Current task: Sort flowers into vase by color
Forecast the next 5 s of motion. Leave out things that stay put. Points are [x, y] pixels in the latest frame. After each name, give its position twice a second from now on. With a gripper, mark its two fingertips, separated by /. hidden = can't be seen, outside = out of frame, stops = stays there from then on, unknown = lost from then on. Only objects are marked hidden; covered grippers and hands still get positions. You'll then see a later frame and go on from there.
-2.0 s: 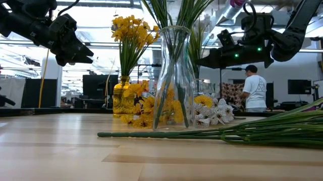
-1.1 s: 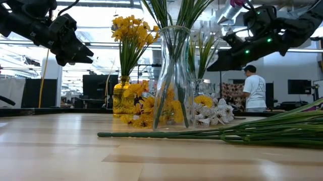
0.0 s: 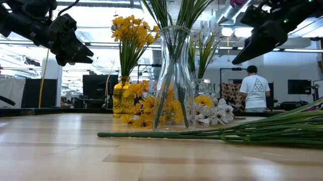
white flower bunch: [214, 113] [214, 113] [214, 113] [210, 112] [205, 111] [214, 101] [227, 89] [239, 76] [240, 49] [241, 21] [230, 7]
yellow flower bunch: [161, 108] [161, 108] [161, 108] [160, 108] [158, 108] [168, 106] [181, 104] [194, 102] [194, 106] [193, 110] [193, 112]
robot's right gripper: [235, 62]/[232, 63] [235, 84]/[228, 82] [233, 104]/[222, 99] [233, 120]/[222, 116] [237, 120]/[234, 120] [261, 115]/[261, 114] [267, 87]/[266, 86] [259, 69]/[258, 69] [262, 45]/[262, 45] [251, 25]/[251, 25] [229, 22]/[229, 22]

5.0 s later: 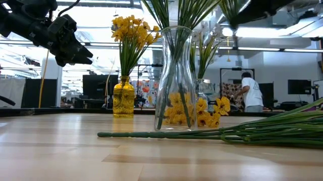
white flower bunch: [230, 7] [218, 14] [206, 20] [199, 25] [199, 27] [199, 33] [199, 37] [200, 36] [200, 33] [201, 38] [202, 47]
robot's right gripper: [229, 22]/[229, 22] [210, 22]/[210, 22] [198, 33]/[199, 33] [198, 35]/[199, 35] [200, 39]/[200, 39] [199, 45]/[199, 45] [199, 52]/[199, 52] [199, 49]/[200, 49] [198, 44]/[199, 44] [198, 56]/[199, 56] [199, 64]/[200, 64]

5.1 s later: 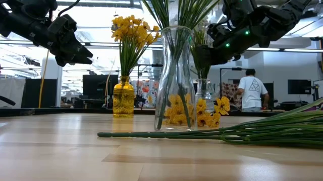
robot's right gripper: [199, 64]/[201, 64] [198, 64]/[202, 64] [198, 64]/[207, 64] [209, 60]/[218, 60] [209, 63]/[217, 65] [211, 61]/[219, 63] [219, 59]/[227, 60] [231, 62]/[235, 65] [238, 55]/[238, 60] [239, 53]/[229, 55] [215, 84]/[205, 78]

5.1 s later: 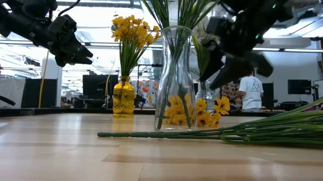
yellow flower bunch: [193, 112] [193, 112] [193, 112] [192, 112] [189, 112] [186, 112] [183, 111] [178, 110] [173, 109] [168, 108] [160, 107]
robot's right gripper: [210, 89]/[201, 82] [199, 109]/[189, 98] [195, 112]/[186, 101] [195, 115]/[184, 104] [194, 115]/[184, 105] [192, 121]/[184, 113] [188, 125]/[183, 120] [187, 121]/[186, 120] [194, 118]/[194, 118] [195, 118]/[195, 118] [186, 112]/[186, 111]

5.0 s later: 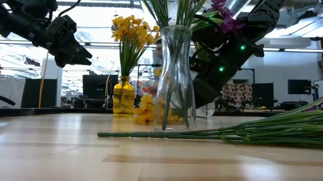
yellow flower bunch: [160, 107] [148, 97] [145, 93] [144, 92] [144, 92] [144, 93] [146, 92] [148, 92] [149, 93] stops
robot's left gripper: [91, 64]/[91, 57] [91, 62]/[91, 54] [89, 59]/[84, 49] [85, 59]/[77, 46] [98, 57]/[94, 42] [119, 71]/[122, 53] [142, 89]/[150, 72] [141, 98]/[151, 84] [150, 99]/[160, 85] [147, 102]/[157, 88] [145, 101]/[155, 88]
robot's right gripper: [186, 112]/[186, 111] [174, 100]/[174, 100] [169, 94]/[169, 94] [168, 92]/[168, 92] [168, 92]/[168, 92] [168, 92]/[168, 92] [166, 90]/[167, 91] [163, 89]/[163, 89] stops

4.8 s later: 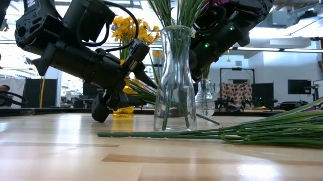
yellow flower bunch: [151, 94] [151, 93] [149, 92] [148, 92] [146, 87] [144, 84] [131, 63] [113, 28] [102, 14] [100, 8] [97, 2]
robot's left gripper: [146, 102]/[156, 88] [146, 102]/[155, 88] [147, 101]/[155, 90] [150, 97]/[152, 93] [148, 95]/[149, 94] [147, 95]/[148, 94] [134, 74]/[135, 74] [114, 33]/[114, 32] [102, 20]/[102, 20] [98, 18]/[99, 18] [96, 5]/[97, 5]
robot's right gripper: [161, 89]/[161, 89] [158, 86]/[159, 86] [157, 84]/[157, 84] [157, 83]/[157, 84] [157, 85]/[162, 90] [168, 96]/[172, 100] [170, 99]/[174, 102] [169, 98]/[173, 102] [167, 97]/[172, 100] [156, 86]/[163, 90] [150, 72]/[158, 75]

